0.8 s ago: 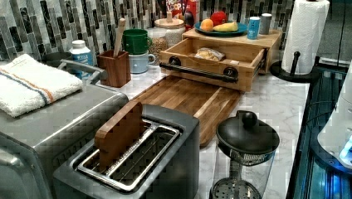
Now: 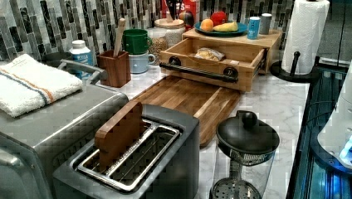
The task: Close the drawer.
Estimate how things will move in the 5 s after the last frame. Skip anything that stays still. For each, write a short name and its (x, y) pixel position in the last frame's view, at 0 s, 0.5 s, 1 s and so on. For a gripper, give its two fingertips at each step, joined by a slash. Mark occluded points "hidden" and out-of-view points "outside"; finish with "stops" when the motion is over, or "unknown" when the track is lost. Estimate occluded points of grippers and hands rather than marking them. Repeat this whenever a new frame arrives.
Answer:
wooden drawer with black handle: (212, 63) (212, 63) (212, 63) (212, 63) (212, 63) (212, 63) (213, 62) (216, 59) (222, 55) (226, 53) (227, 52)
black robot gripper: (173, 20)/(174, 18) (170, 34)/(172, 32) (167, 49)/(169, 47) (168, 67)/(170, 64) (175, 81)/(177, 79) (185, 85)/(186, 82) (192, 84)/(194, 82) (196, 80)/(198, 78) (204, 71)/(206, 69) (210, 65)/(212, 62) (213, 62)/(215, 60)

